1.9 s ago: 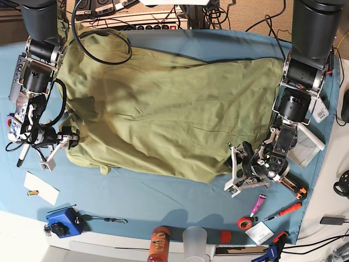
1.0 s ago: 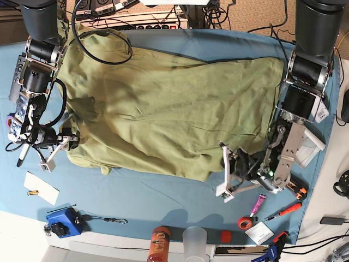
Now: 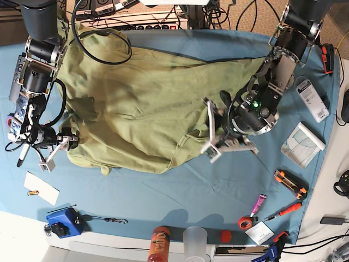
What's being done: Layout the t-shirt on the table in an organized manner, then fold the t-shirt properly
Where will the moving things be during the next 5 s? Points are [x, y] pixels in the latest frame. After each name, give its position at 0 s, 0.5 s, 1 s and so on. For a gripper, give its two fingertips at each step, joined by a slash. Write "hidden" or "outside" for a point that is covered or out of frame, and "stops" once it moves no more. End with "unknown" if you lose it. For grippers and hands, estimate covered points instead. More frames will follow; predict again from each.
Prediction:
olive green t-shirt: [151, 105] [152, 105] [153, 106] [157, 108] [162, 114] [160, 124] [158, 133] [157, 138] stops
robot's left gripper: [214, 142]/[208, 135] [225, 145]/[219, 139] [225, 137]/[225, 137] [233, 174]/[232, 174] [251, 204]/[251, 204] [258, 212]/[257, 212] [272, 226]/[262, 222] [281, 213]/[271, 210] [270, 185]/[260, 181] [280, 133]/[269, 130] [299, 102]/[288, 101]
robot's right gripper: [78, 139]/[67, 139] [78, 138]/[67, 138] [78, 138]/[67, 138] [78, 140]/[67, 139] [68, 156]/[67, 156] [58, 180]/[57, 180] [60, 187]/[55, 186] [67, 188]/[60, 187] [57, 170]/[49, 170] [55, 120]/[48, 120] [73, 67]/[67, 68]

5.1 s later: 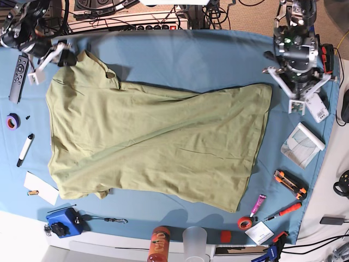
olive green t-shirt: [157, 138] [157, 138] [157, 138] [157, 138] [157, 138] [156, 138] [155, 137] [154, 137] [154, 137] [154, 136] [154, 132]
robot's left gripper: [306, 98]/[294, 97] [345, 89]/[334, 89] [342, 89]/[331, 90] [339, 89]/[328, 90] [338, 91]/[327, 91] [302, 90]/[291, 89] [264, 82]/[254, 79] [271, 91]/[260, 89] [274, 91]/[260, 92] [259, 91]/[258, 91] [262, 85]/[261, 85]
robot's right gripper: [77, 58]/[70, 59] [85, 51]/[76, 52] [90, 51]/[82, 51] [91, 65]/[83, 66] [89, 63]/[81, 63] [82, 60]/[82, 60] [62, 67]/[61, 67] [62, 65]/[61, 65] [62, 65]/[61, 65] [63, 66]/[62, 66] [58, 63]/[57, 63]

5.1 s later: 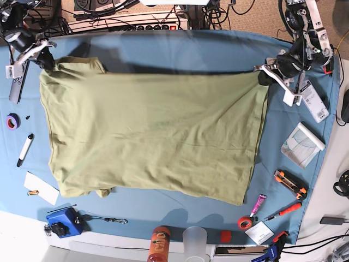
olive green t-shirt: [154, 131] [156, 119] [162, 110] [162, 116] [161, 122] [160, 128] [159, 132] stops
robot's left gripper: [265, 85]/[264, 85] [273, 66]/[272, 66] [277, 54]/[276, 54] [276, 73]/[275, 73] [278, 100]/[278, 100] [271, 125]/[270, 125] [269, 130]/[268, 130] [277, 136]/[265, 136] [286, 124]/[275, 125] [316, 107]/[306, 108] [317, 106]/[307, 108]
robot's right gripper: [54, 62]/[53, 62] [54, 55]/[53, 55] [56, 50]/[55, 50] [53, 70]/[53, 70] [67, 96]/[67, 97] [63, 116]/[62, 116] [63, 126]/[63, 125] [67, 128]/[60, 126] [43, 128]/[37, 125] [49, 84]/[41, 81] [59, 98]/[54, 94]

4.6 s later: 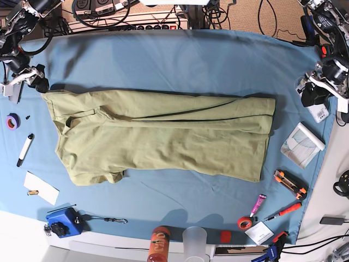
olive green t-shirt: [158, 133] [158, 133] [158, 133] [158, 133] [159, 133] [163, 132] [162, 125] [159, 116] [157, 109] stops
robot's left gripper: [317, 106]/[307, 107] [317, 106]/[307, 108] [285, 103]/[274, 102] [275, 105]/[264, 105] [270, 109]/[261, 110] [284, 109]/[283, 110] [278, 99]/[277, 99] [278, 83]/[277, 83] [278, 74]/[274, 74] [287, 79]/[275, 78] [308, 120]/[294, 120]
robot's right gripper: [49, 86]/[41, 83] [60, 99]/[55, 95] [72, 103]/[65, 100] [71, 102]/[64, 99] [72, 102]/[65, 98] [68, 97]/[68, 97] [62, 92]/[62, 91] [53, 82]/[52, 82] [54, 76]/[53, 75] [40, 89]/[35, 88] [12, 99]/[7, 97]

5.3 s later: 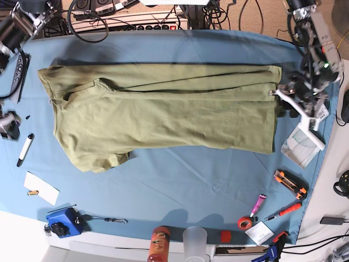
robot's left gripper: [292, 119]/[279, 119] [284, 122]/[272, 122] [284, 122]/[272, 122] [284, 122]/[272, 122] [284, 122]/[272, 122] [284, 122]/[272, 122] [284, 122]/[272, 122] [283, 123]/[271, 122] [281, 139]/[269, 138] [273, 156]/[262, 156] [266, 150]/[255, 150]
robot's right gripper: [21, 134]/[14, 133] [55, 161]/[48, 161] [67, 145]/[66, 145] [66, 147]/[66, 147] [66, 118]/[65, 118] [73, 104]/[63, 109] [59, 138]/[47, 140] [93, 138]/[86, 137] [105, 141]/[97, 140] stops

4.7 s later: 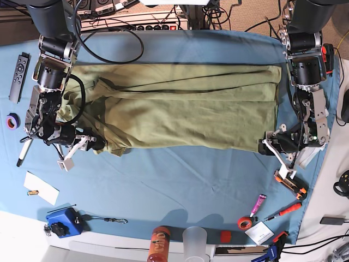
olive green t-shirt: [162, 107] [161, 109] [159, 111] [158, 112] [155, 102] [156, 94] [157, 92] [156, 91] [155, 91] [159, 91] [164, 92]
robot's left gripper: [271, 153]/[260, 153] [260, 149]/[258, 149] [258, 147]/[257, 147] [272, 146]/[271, 146] [269, 111]/[268, 111] [267, 98]/[266, 98] [272, 94]/[271, 94] [277, 96]/[267, 95] [273, 93]/[263, 93] [267, 87]/[265, 87] [283, 94]/[281, 93]
robot's right gripper: [105, 140]/[97, 139] [102, 138]/[100, 138] [94, 166]/[93, 166] [93, 164]/[92, 164] [87, 143]/[87, 143] [76, 108]/[75, 108] [69, 99]/[68, 99] [74, 90]/[66, 91] [74, 89]/[66, 91] [74, 90]/[66, 92] [78, 96]/[70, 98]

